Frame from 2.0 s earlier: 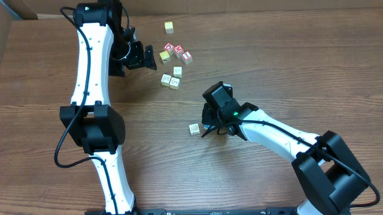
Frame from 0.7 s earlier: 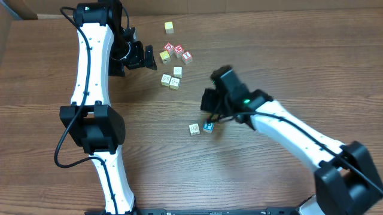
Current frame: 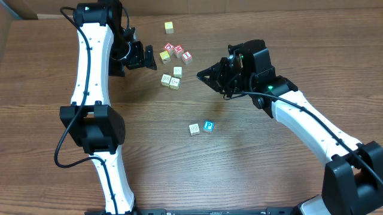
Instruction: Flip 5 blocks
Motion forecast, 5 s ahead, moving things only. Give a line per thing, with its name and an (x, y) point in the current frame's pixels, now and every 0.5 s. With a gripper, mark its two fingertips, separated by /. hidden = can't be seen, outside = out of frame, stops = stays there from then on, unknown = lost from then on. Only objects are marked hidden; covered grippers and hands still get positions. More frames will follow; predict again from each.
robot's right gripper: (198, 75)/(198, 75) (200, 81)/(200, 81) (225, 107)/(225, 107) (218, 116)/(218, 116) (207, 116)/(207, 116) (209, 116)/(209, 116) (231, 116)/(231, 116) (222, 127)/(222, 127) (216, 127)/(216, 127) (212, 125)/(212, 125) (209, 127)/(209, 127)

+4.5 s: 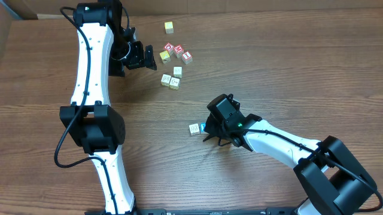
blue letter P block: (205, 128) (202, 130) (199, 131) (197, 132) (197, 132) hidden hidden hidden hidden (197, 131) (198, 131)
robot's right gripper: (212, 125)/(212, 125) (209, 127)/(209, 127) (204, 131)/(204, 132) (212, 128)/(212, 128) (200, 143)/(200, 143) (198, 142)/(198, 142) (199, 139)/(199, 139) (181, 131)/(181, 131) (169, 126)/(169, 126) (170, 129)/(170, 129) (179, 132)/(179, 132)

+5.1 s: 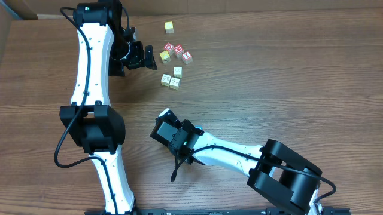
robot's right gripper: (180, 132)/(180, 132) (183, 134)/(183, 134) (180, 132)/(180, 132) (196, 136)/(196, 136) (197, 143)/(197, 143) (199, 142)/(199, 142) (199, 139)/(199, 139) stops

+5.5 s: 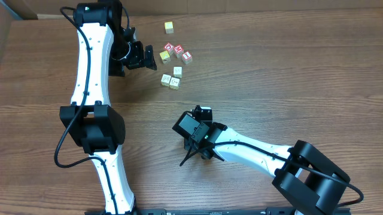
robot's left gripper: (126, 75)/(154, 68) (126, 75)/(154, 68) (126, 75)/(154, 68) (126, 75)/(154, 68) (127, 68)/(154, 62) (151, 68)/(175, 59) (178, 70)/(199, 69) (169, 70)/(183, 70) (171, 78)/(184, 78) (174, 84)/(183, 85) (174, 88)/(179, 88)
robot's right gripper: (197, 137)/(198, 137) (196, 141)/(196, 141) (197, 98)/(213, 99) (274, 68)/(301, 81) (300, 66)/(326, 83) stops

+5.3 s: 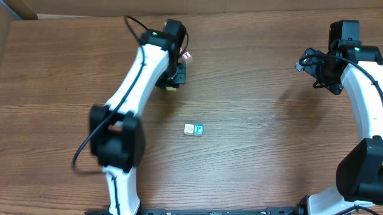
cream picture block: (172, 85) hidden hidden hidden hidden (169, 134) (175, 130) (178, 129) (180, 128) stops
robot's left gripper: (168, 85)/(173, 85) (152, 98)/(157, 97) (167, 123)/(171, 123) (169, 130)/(174, 129) (164, 131)/(176, 130) (160, 133)/(160, 132) (166, 132)/(166, 132) (170, 128)/(170, 128) (171, 124)/(172, 124) (174, 126)/(174, 126) (175, 130)/(175, 130)

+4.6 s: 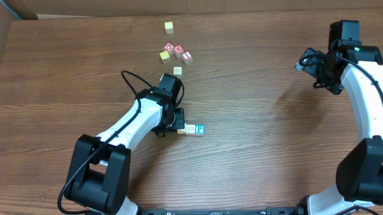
robot's left gripper: (174, 127)/(174, 127) (175, 132)/(175, 132) (175, 117)/(175, 117) (181, 114)/(181, 114) (182, 120)/(182, 120) (182, 122)/(182, 122) (181, 121)/(181, 121) (171, 123)/(171, 123) (175, 128)/(176, 128) (172, 127)/(172, 127) (156, 73)/(177, 71)

